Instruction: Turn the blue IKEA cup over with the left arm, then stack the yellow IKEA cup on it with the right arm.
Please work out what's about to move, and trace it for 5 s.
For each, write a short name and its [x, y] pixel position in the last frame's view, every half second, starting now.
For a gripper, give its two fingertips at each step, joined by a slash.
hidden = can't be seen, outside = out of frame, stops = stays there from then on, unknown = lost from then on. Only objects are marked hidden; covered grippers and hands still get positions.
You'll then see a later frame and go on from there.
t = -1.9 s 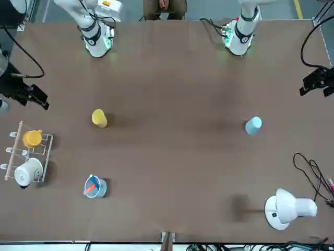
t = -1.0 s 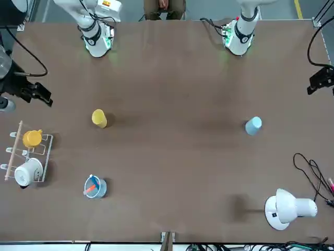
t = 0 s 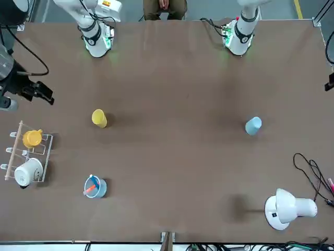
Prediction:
right gripper: [326, 90]/[333, 94] [324, 95]/[333, 101] [322, 99]/[333, 107] [313, 102]/[323, 115] [300, 105]/[305, 122] [288, 107]/[289, 129] [282, 108]/[282, 130] [278, 109]/[277, 131] [272, 109]/[271, 131] [266, 112]/[266, 132] [263, 113]/[263, 133]

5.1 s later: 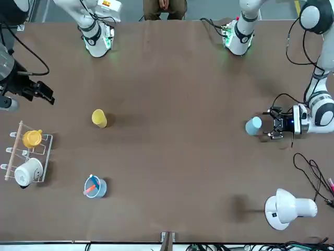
blue cup: [253, 125] [253, 125] [253, 125] [253, 127] [252, 128] [251, 129] [252, 131] [258, 130] [256, 130] [249, 130] [238, 133]
right gripper: [262, 113]/[263, 133] [259, 115]/[259, 135] [256, 117]/[254, 137] [254, 119]/[253, 138] [253, 120]/[250, 139] [251, 122]/[249, 138] [253, 124]/[251, 140] [260, 122]/[258, 139] [256, 121]/[256, 139] [249, 120]/[248, 140] [236, 124]/[239, 143]

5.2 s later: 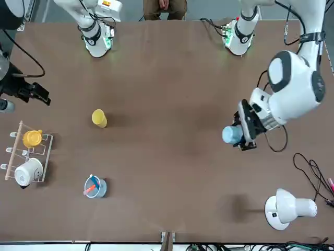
blue cup: [233, 134] [213, 134] [204, 131] [194, 129] [186, 127] [178, 124] [174, 122] stops
right gripper: [231, 126]/[235, 144] [209, 130]/[219, 141] [202, 126]/[206, 139] [194, 122]/[194, 137] [187, 119]/[184, 134] [179, 117]/[174, 131] [176, 115]/[170, 129] [176, 114]/[170, 128] stops

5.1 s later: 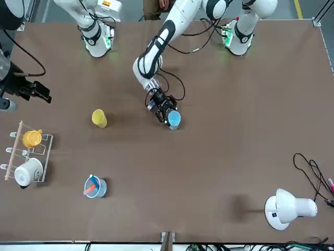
left gripper: [50, 103]/[51, 98] [50, 103]/[51, 98] [50, 104]/[52, 99] [55, 108]/[57, 102] [66, 115]/[67, 108] [76, 119]/[77, 111] [86, 118]/[87, 110] [93, 116]/[94, 109] [96, 116]/[97, 109] [99, 116]/[100, 109] [100, 116]/[102, 109]
right gripper: [178, 113]/[169, 126] [176, 112]/[165, 125] [183, 113]/[177, 128] [210, 118]/[210, 133] [252, 127]/[259, 132] [278, 124]/[292, 124] [281, 104]/[302, 105] [284, 93]/[308, 94] [285, 94]/[310, 94] stops

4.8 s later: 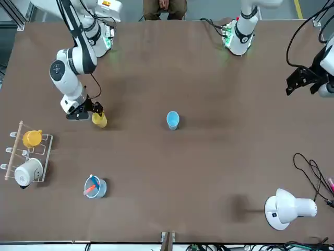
yellow cup: [99, 118] [99, 118] [99, 118] [99, 119] [99, 119] [100, 120] [109, 122] [125, 122] [146, 118] [157, 116] [162, 115]
left gripper: [100, 116]/[102, 109] [99, 117]/[101, 110] [99, 118]/[100, 111] [98, 119]/[99, 113] [96, 120]/[97, 114] [95, 121]/[98, 116] [104, 123]/[107, 117] [120, 123]/[123, 116] [141, 118]/[145, 112] [153, 115]/[157, 110] [159, 114]/[163, 110]
right gripper: [288, 95]/[312, 94] [288, 95]/[312, 94] [291, 95]/[316, 94] [295, 98]/[320, 96] [294, 103]/[319, 101] [293, 106]/[318, 104] [295, 106]/[320, 104] [293, 108]/[318, 106] [294, 108]/[319, 106] stops

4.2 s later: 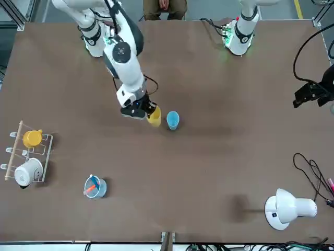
yellow cup: [154, 116] [159, 116] [164, 115] [169, 115] [172, 113] [174, 111] [174, 113] [174, 116] [173, 117] stops
left gripper: [149, 116]/[153, 111] [155, 115]/[159, 110] [161, 113]/[165, 109] [166, 112]/[171, 108] [169, 111]/[173, 107] [172, 108]/[176, 105] [171, 110]/[176, 106] [166, 116]/[171, 112] [158, 124]/[162, 120] [144, 131]/[147, 127] [102, 135]/[105, 129]

